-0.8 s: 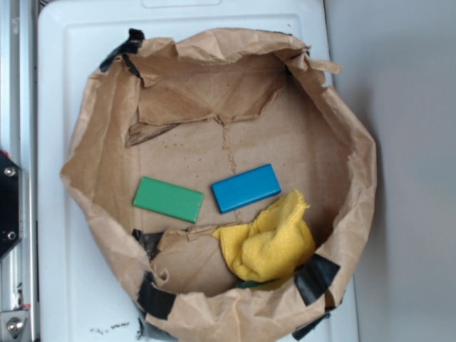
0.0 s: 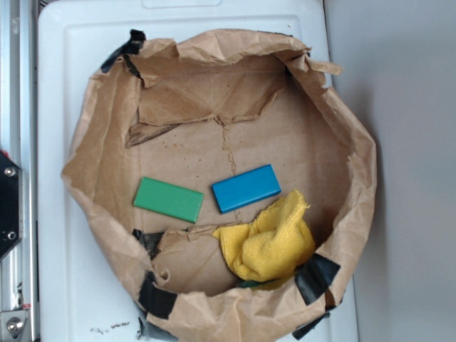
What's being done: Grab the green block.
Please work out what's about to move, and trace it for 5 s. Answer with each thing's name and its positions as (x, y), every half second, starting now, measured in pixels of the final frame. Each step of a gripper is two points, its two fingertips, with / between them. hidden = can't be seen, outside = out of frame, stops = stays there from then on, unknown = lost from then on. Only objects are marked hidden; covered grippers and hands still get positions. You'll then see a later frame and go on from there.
black robot gripper: outside outside outside outside outside (208, 134)/(200, 200) (192, 152)/(180, 209) (185, 161)/(173, 212) (191, 166)/(182, 212) (189, 163)/(180, 208) (174, 157)/(165, 210)

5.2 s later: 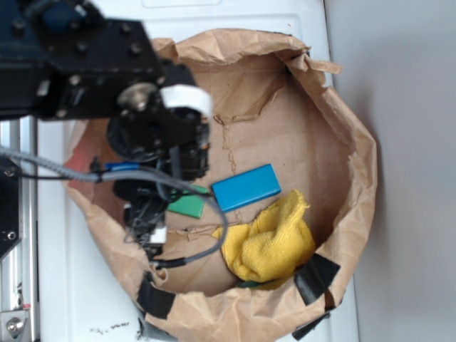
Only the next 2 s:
green block: (172, 196) (173, 197) (175, 200) (189, 213) (193, 203)
black robot gripper: (165, 155)/(155, 215) (163, 173)/(156, 225) (173, 185)/(170, 216) (186, 194)/(184, 231) (190, 183)/(188, 223)

